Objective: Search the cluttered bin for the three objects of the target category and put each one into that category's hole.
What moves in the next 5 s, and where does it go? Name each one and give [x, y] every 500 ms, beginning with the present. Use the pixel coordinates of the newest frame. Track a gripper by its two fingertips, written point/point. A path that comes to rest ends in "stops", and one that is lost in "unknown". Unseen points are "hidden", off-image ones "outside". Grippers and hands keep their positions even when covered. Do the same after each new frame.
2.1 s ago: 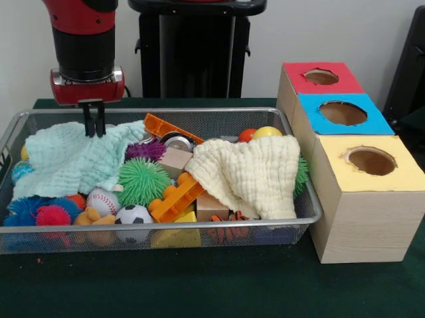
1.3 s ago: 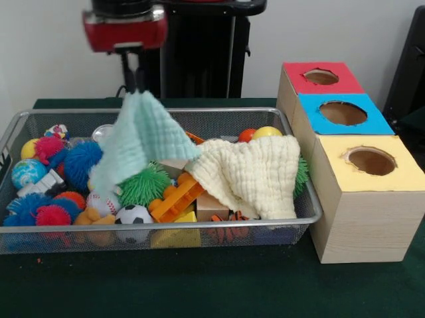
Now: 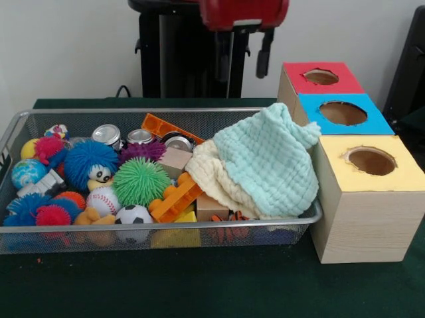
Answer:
green spiky puffer ball: [142, 183] [142, 183] [142, 183] [142, 183] [142, 183] [142, 183] [142, 183] [141, 184] [141, 184] [125, 173] [86, 158]
blue spiky puffer ball: [91, 166] [91, 166] [91, 166] [91, 166] [91, 166] [91, 166] [91, 166] [91, 166] [91, 166] [86, 165] [75, 161]
robot gripper: [221, 81]/[261, 77] [175, 87]/[214, 87] [158, 96]/[196, 96] [122, 123]/[160, 122] [94, 157]/[131, 156] [104, 187]/[140, 185] [126, 189]/[162, 187] [135, 191]/[170, 189] [139, 192]/[162, 191] [120, 178]/[134, 177] [72, 159]/[86, 158]

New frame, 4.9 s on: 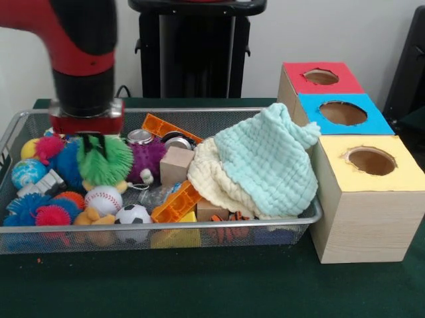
green spiky puffer ball: [104, 160] [15, 154] [20, 154] [36, 157] [73, 182] [81, 184] stops
blue spiky puffer ball: [78, 164] [60, 149] [66, 151] [72, 155] [85, 162] [88, 164] stops
crushed clear plastic bottle: [161, 195] [161, 195] [161, 195] [161, 195] [161, 195] [161, 195] [158, 197] [156, 198] stops
robot gripper: [90, 160]/[104, 159] [3, 156]/[15, 154] [0, 163]/[25, 158] [22, 160]/[59, 157] [97, 144]/[134, 140] [147, 179]/[181, 173] [140, 194]/[172, 187] [138, 194]/[168, 188] [134, 197]/[165, 191] [140, 199]/[158, 195] [144, 199]/[154, 197]

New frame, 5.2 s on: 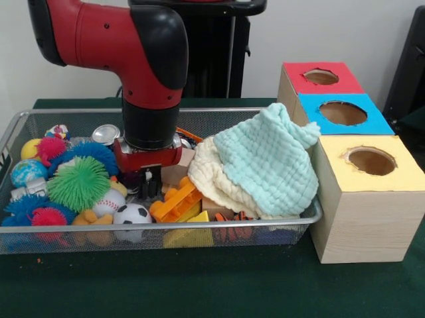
orange toy brick: [177, 202] [179, 203] [179, 203] [179, 203] [179, 203] [179, 203] [179, 204] [179, 207] [180, 210] stops
robot gripper: [144, 199]/[154, 197] [128, 179]/[138, 178] [111, 154]/[122, 154] [112, 145]/[122, 145] [120, 135]/[132, 134] [116, 139]/[148, 137] [139, 162]/[173, 158] [160, 186]/[192, 181] [154, 200]/[187, 194] [145, 209]/[173, 206] [148, 212]/[158, 210]

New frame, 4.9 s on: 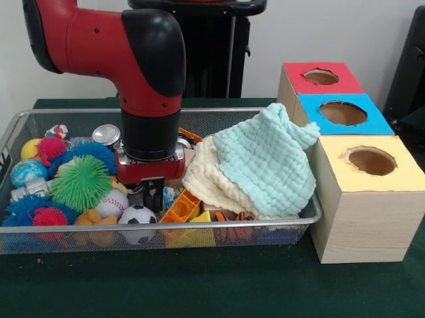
robot gripper: [148, 213]/[158, 211] [149, 206]/[159, 204] [140, 163]/[165, 161] [120, 141]/[159, 140] [107, 163]/[146, 163] [134, 172]/[170, 170] [153, 179]/[187, 175] [155, 194]/[188, 189] [175, 193]/[184, 191] [175, 195]/[185, 193] [158, 197]/[190, 191]

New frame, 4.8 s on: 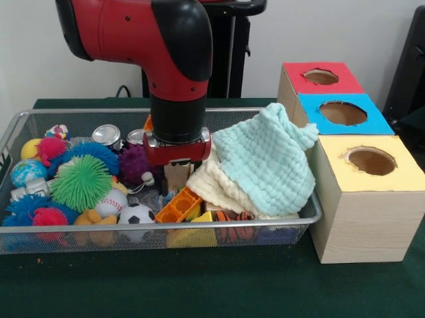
green spiky puffer ball: [81, 184] [81, 184] [73, 181] [69, 180] [74, 179] stops
crushed clear plastic bottle: [159, 201] [160, 201] [143, 200] [138, 200] [139, 196] [146, 197] stops
robot gripper: [164, 195]/[196, 189] [150, 199]/[182, 195] [118, 215]/[152, 215] [121, 215]/[139, 214] [126, 207]/[140, 207] [125, 162]/[137, 161] [111, 141]/[139, 140] [107, 144]/[145, 142] [125, 158]/[161, 155] [137, 178]/[173, 175] [136, 197]/[170, 194]

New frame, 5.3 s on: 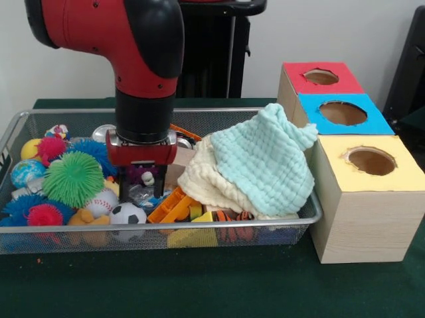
robot gripper: [124, 200]/[158, 197] [110, 211]/[145, 210] [119, 195]/[160, 192] [126, 185]/[168, 179] [111, 201]/[150, 197] [107, 204]/[144, 202] [117, 197]/[152, 193] [120, 200]/[153, 195] [122, 203]/[151, 198] [125, 202]/[148, 198] [126, 202]/[145, 198]

